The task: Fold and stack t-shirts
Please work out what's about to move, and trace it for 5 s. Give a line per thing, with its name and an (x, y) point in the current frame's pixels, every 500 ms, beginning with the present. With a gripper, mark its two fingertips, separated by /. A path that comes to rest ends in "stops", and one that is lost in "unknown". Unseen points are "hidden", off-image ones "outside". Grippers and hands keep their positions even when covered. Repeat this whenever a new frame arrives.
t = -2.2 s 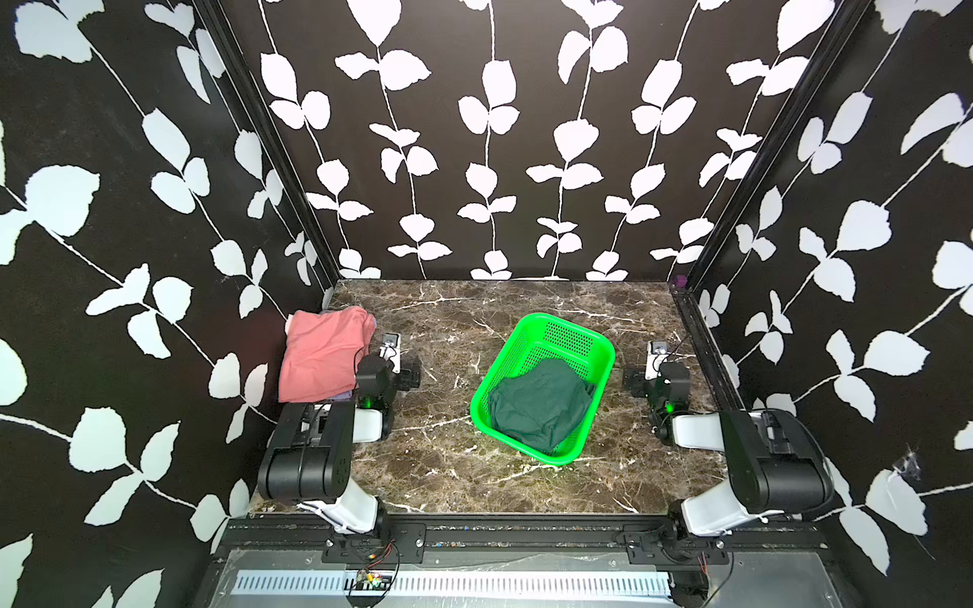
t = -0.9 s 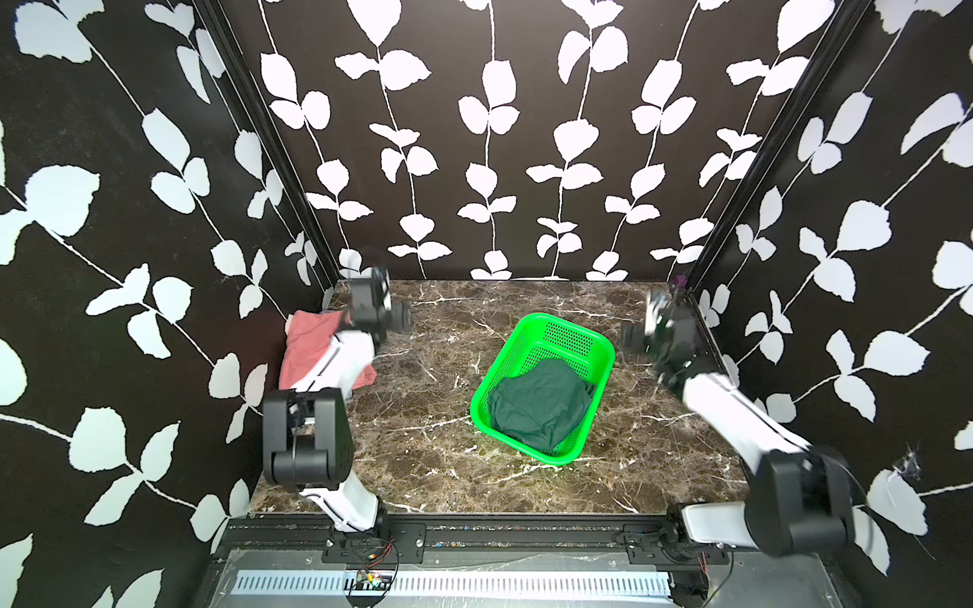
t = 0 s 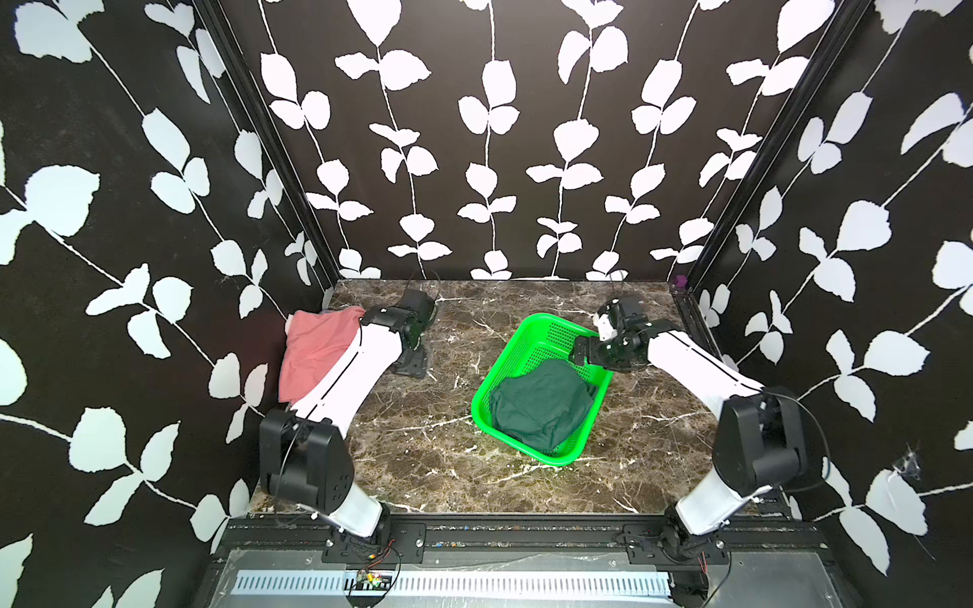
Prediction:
green plastic basket: (543, 389) (558, 392) (562, 395) (548, 390) (600, 345) (611, 340) (614, 335) (645, 336) (677, 322) (685, 314) (682, 313)
dark green t-shirt: (541, 406) (552, 409) (555, 412) (546, 406) (595, 359) (607, 355) (612, 348) (641, 348) (674, 331) (686, 324) (683, 324)
left gripper: (401, 369)/(423, 372) (409, 374)/(430, 377) (418, 361)/(439, 364) (420, 357)/(442, 360) (422, 364)/(445, 367) (428, 362)/(449, 364) stops
right gripper: (575, 363)/(573, 347) (584, 378)/(572, 369) (607, 421)/(599, 414) (594, 391)/(586, 387) (634, 344)/(625, 339) (591, 339)/(579, 333) (564, 363)/(556, 359) (595, 354)/(587, 350) (633, 344)/(625, 338) (655, 328)/(642, 322) (669, 327)/(653, 323)

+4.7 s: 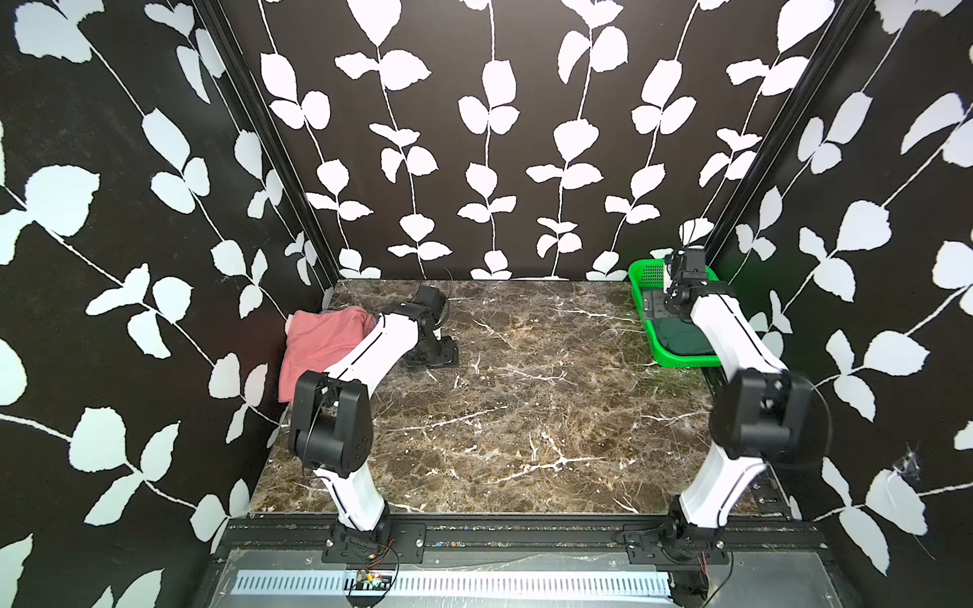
green plastic basket: (683, 313) (681, 313) (681, 318) (680, 334) (680, 337) (675, 337) (678, 337) (692, 334) (697, 334) stops
dark green t-shirt: (684, 324) (681, 324) (679, 328) (669, 344) (618, 308) (569, 358) (570, 380) stops
left gripper: (433, 363)/(456, 362) (430, 363)/(453, 362) (432, 367)/(454, 365) (436, 382)/(459, 378) (439, 383)/(462, 380) (441, 385)/(464, 382) (443, 383)/(465, 380) (444, 374)/(465, 371) (442, 376)/(464, 374) (441, 382)/(463, 380) (438, 399)/(456, 393)
right gripper: (660, 318)/(645, 313) (677, 336)/(660, 331) (666, 337)/(659, 334) (651, 337)/(645, 333) (635, 265)/(632, 259) (580, 326)/(576, 320) (596, 360)/(586, 354) (625, 365)/(610, 362) (610, 371)/(596, 366) (593, 413)/(580, 404) (592, 456)/(577, 449)

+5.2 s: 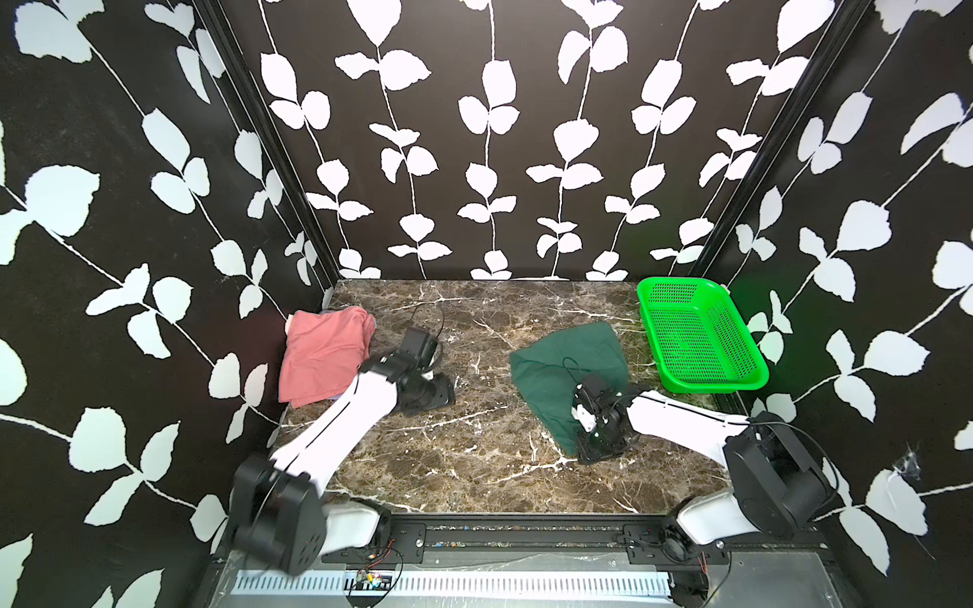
dark green t-shirt: (570, 380) (570, 380) (560, 380) (547, 381) (533, 381) (521, 393) (555, 382) (562, 386) (567, 391) (568, 378) (550, 319)
left gripper: (436, 406)/(453, 398) (417, 453)/(424, 435) (426, 443)/(435, 427) (438, 428)/(447, 414) (451, 413)/(460, 401) (460, 401)/(466, 384) (483, 383)/(484, 366) (495, 374)/(495, 362) (505, 366)/(506, 359) (491, 358)/(492, 352) (453, 271)/(454, 265)
right gripper: (594, 462)/(579, 456) (585, 464)/(575, 454) (565, 430)/(558, 423) (549, 388)/(543, 382) (533, 346)/(529, 342) (495, 361)/(492, 356) (586, 340)/(583, 334) (591, 347)/(587, 342) (588, 356)/(584, 351) (624, 355)/(619, 350) (660, 363)/(658, 357)

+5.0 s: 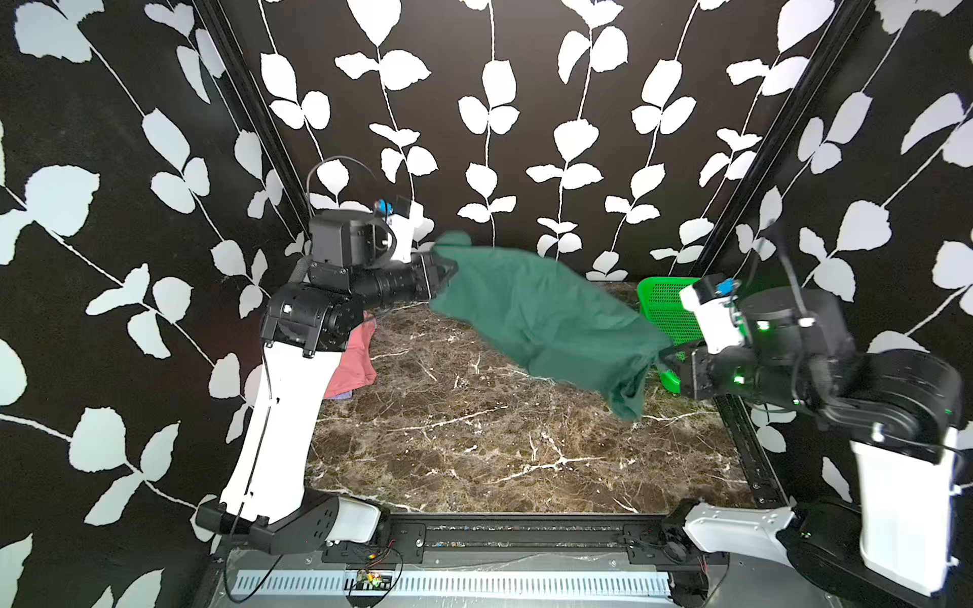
dark green t-shirt: (550, 319) (540, 426) (524, 413) (507, 392) stops
left gripper: (453, 271)/(455, 264) (406, 345)/(406, 338) (418, 328)/(425, 321) (434, 304)/(448, 297) (435, 355)/(444, 343) (438, 342)/(445, 328) stops
right gripper: (660, 363)/(658, 357) (697, 449)/(697, 443) (643, 404)/(637, 395) (582, 350)/(570, 338) (590, 426)/(581, 414) (572, 429)/(560, 420) (575, 438)/(562, 430) stops

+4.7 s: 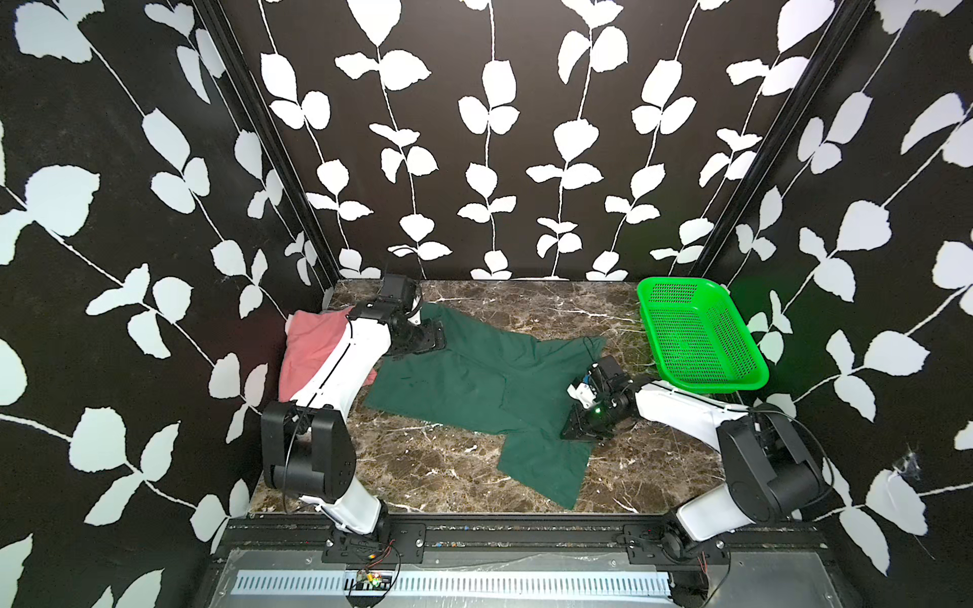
right gripper: (572, 439)/(561, 433) (572, 439)/(561, 433) (573, 442)/(562, 438) (571, 418)/(558, 413) (569, 423)/(556, 417) (568, 433)/(555, 428) (568, 435)/(557, 431) (570, 439)/(559, 435) (573, 442)/(562, 439) (572, 439)/(561, 436) (570, 435)/(558, 432)

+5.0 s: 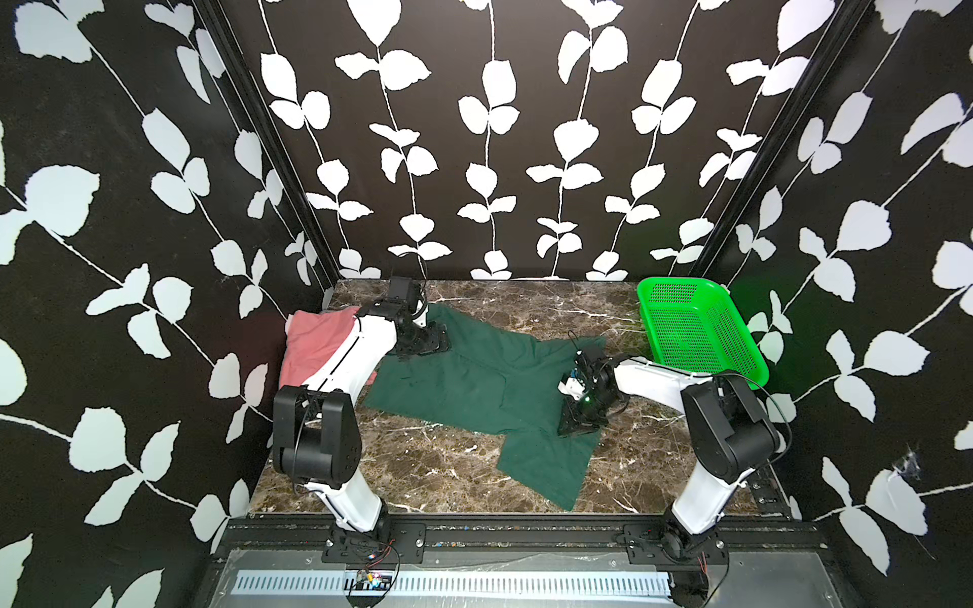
left gripper: (441, 351)/(450, 339) (441, 353)/(449, 341) (441, 354)/(449, 342) (441, 356)/(449, 344) (441, 358)/(451, 347) (443, 368)/(454, 359) (445, 374)/(458, 366) (445, 374)/(458, 366) (445, 374)/(458, 367) (444, 383)/(455, 378) (440, 403)/(448, 399)
right gripper: (570, 435)/(558, 432) (573, 433)/(561, 430) (576, 431)/(563, 427) (576, 429)/(564, 425) (570, 429)/(557, 425) (570, 439)/(557, 435) (569, 441)/(556, 438) (570, 439)/(558, 436) (569, 406)/(559, 403) (568, 346)/(561, 342) (570, 293)/(565, 289)

